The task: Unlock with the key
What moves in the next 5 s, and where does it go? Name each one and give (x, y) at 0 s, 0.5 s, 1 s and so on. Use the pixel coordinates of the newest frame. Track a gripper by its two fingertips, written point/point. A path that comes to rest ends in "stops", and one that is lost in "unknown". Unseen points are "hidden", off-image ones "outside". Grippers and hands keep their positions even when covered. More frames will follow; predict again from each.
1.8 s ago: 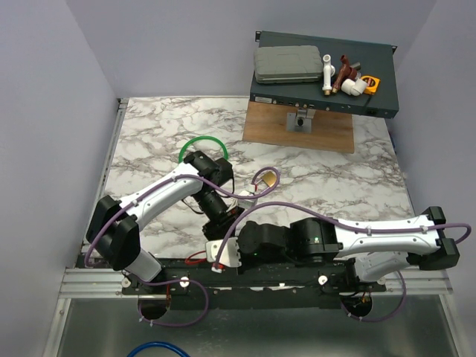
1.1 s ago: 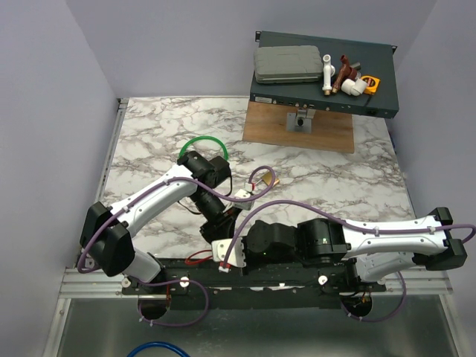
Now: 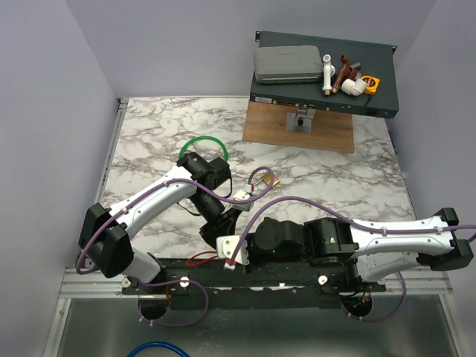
red cable padlock: (208, 254) (208, 254) (208, 254) (211, 228) (221, 240) (229, 249) stops
small silver key: hidden hidden hidden (247, 240) (246, 239) (242, 236) (223, 231) (217, 230) stops
robot's left gripper: (232, 253)/(228, 258) (232, 253)/(228, 258) (232, 253)/(228, 258) (232, 222)/(233, 226) (243, 224)/(247, 241) (226, 173)/(231, 199) (218, 200)/(216, 233) (218, 222)/(211, 248) (218, 230)/(216, 238) (218, 231)/(216, 237) (216, 235)/(216, 235)
robot's right gripper: (231, 250)/(231, 250) (229, 251)/(229, 251) (229, 251)/(229, 251) (248, 239)/(248, 239) (249, 236)/(249, 236) (246, 233)/(246, 233) (223, 226)/(223, 226) (214, 226)/(214, 226) stops

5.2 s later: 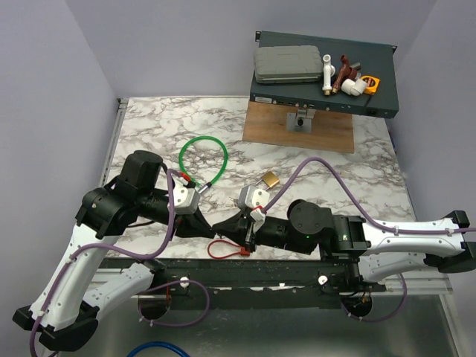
small silver key: (213, 229) (213, 229) (215, 227) (216, 221) (214, 220) (213, 223) (213, 223) (215, 219) (217, 216) (229, 213) (252, 200)
robot's left gripper: (216, 235)/(216, 236) (216, 234)/(216, 235) (214, 228)/(214, 228) (213, 221)/(212, 222) (212, 223)/(212, 223) (211, 225)/(211, 225) (211, 224)/(211, 225) (213, 221)/(213, 222) (215, 216)/(214, 222) (217, 206)/(217, 228) (226, 235)/(226, 257)
robot's right gripper: (212, 226)/(212, 226) (211, 226)/(211, 226) (216, 219)/(224, 201) (221, 213)/(224, 200) (213, 225)/(214, 216) (212, 220)/(212, 220) (211, 224)/(211, 221) (214, 216)/(214, 216) (218, 215)/(218, 215) (231, 211)/(231, 211) (276, 186)/(276, 186)

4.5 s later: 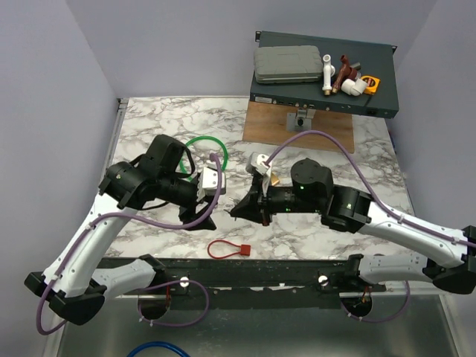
red cable padlock: (229, 249) hidden hidden hidden hidden hidden hidden (204, 231) (203, 234) (202, 239) (203, 243)
small silver key: (229, 213) (252, 200) (275, 188) (298, 176) (304, 178) (306, 178) (297, 180) (272, 193) (269, 203) (280, 212) (247, 214)
robot's left gripper: (218, 206)/(217, 228) (227, 236)/(227, 258) (242, 240)/(242, 270) (242, 239)/(241, 267) (242, 245)/(240, 261) (242, 250)/(240, 258) (248, 229)/(247, 238) (225, 221)/(224, 229) (220, 238)/(218, 245) (219, 236)/(217, 242) (219, 240)/(216, 247)
robot's right gripper: (231, 211)/(231, 211) (277, 186)/(277, 186) (288, 174)/(288, 174) (299, 174)/(299, 174) (305, 177)/(305, 177) (307, 177)/(307, 177) (300, 177)/(300, 177) (276, 187)/(276, 187) (260, 221)/(260, 221) (282, 214)/(282, 214) (264, 222)/(264, 222)

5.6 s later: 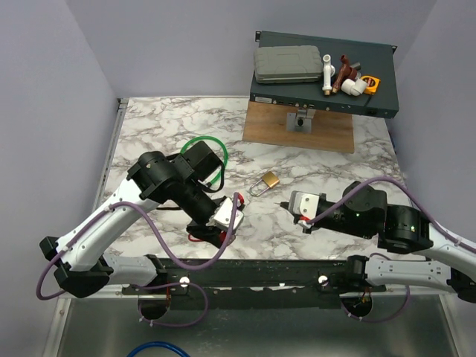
red cable padlock: (210, 237) (208, 235) hidden (205, 234) (207, 233) (205, 244) (204, 246) stops
small silver key: (279, 204) (279, 199) (279, 196) (267, 201) hidden hidden hidden hidden hidden hidden hidden
robot's left gripper: (229, 238)/(223, 247) (227, 236)/(221, 246) (230, 232)/(223, 242) (224, 236)/(217, 245) (222, 230)/(219, 238) (222, 243)/(219, 249) (221, 249)/(219, 255) stops
robot's right gripper: (280, 203)/(280, 203) (280, 198)/(280, 198) (280, 196)/(280, 196) (268, 200)/(268, 200) (258, 219)/(258, 219) (244, 242)/(244, 242) (240, 239)/(240, 239) (236, 240)/(236, 240) stops

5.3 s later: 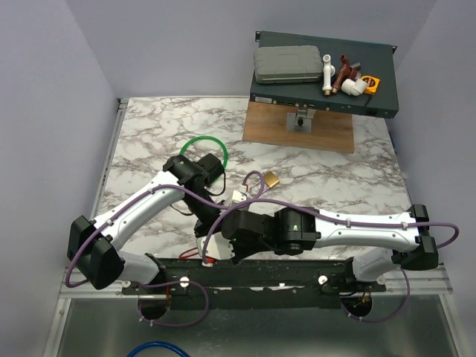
small silver key: hidden hidden hidden hidden hidden hidden hidden hidden hidden (232, 237) (258, 230)
robot's left gripper: (222, 247)/(220, 253) (222, 247)/(220, 253) (223, 246)/(221, 252) (223, 245)/(222, 251) (223, 243)/(223, 249) (223, 244)/(222, 250) (223, 244)/(222, 250) (223, 242)/(223, 248) (221, 245)/(220, 252) (216, 250)/(212, 258) (216, 244)/(209, 253)
robot's right gripper: (234, 240)/(234, 240) (235, 239)/(235, 239) (236, 237)/(236, 237) (236, 237)/(236, 237) (235, 237)/(235, 237) (235, 237)/(235, 237) (234, 236)/(234, 236) (232, 236)/(232, 236) (234, 237)/(234, 237) (244, 235)/(244, 235) (262, 229)/(262, 229)

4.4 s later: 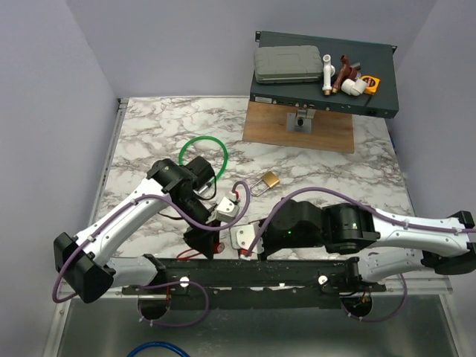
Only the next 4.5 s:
red cable padlock: (202, 251) (201, 243) (208, 238) (207, 233) (204, 219) (201, 215) (199, 222) (201, 245) (208, 249) (208, 252)
small silver key: (226, 238) (258, 231) (257, 227) (245, 227) (252, 217) (253, 214) (253, 213) hidden hidden hidden
robot's left gripper: (218, 251)/(214, 258) (215, 244)/(207, 254) (220, 240)/(212, 250) (218, 238)/(210, 247) (216, 227)/(209, 236) (209, 223)/(203, 232) (218, 232)/(210, 241) (215, 244)/(211, 252) (224, 247)/(221, 254) (228, 253)/(226, 257)
robot's right gripper: (243, 234)/(243, 234) (261, 231)/(261, 231) (260, 226)/(260, 226) (251, 225)/(251, 225) (256, 217)/(256, 217) (255, 212)/(255, 212) (254, 212)/(254, 212) (252, 227)/(252, 227) (249, 237)/(249, 237) (249, 238)/(249, 238)

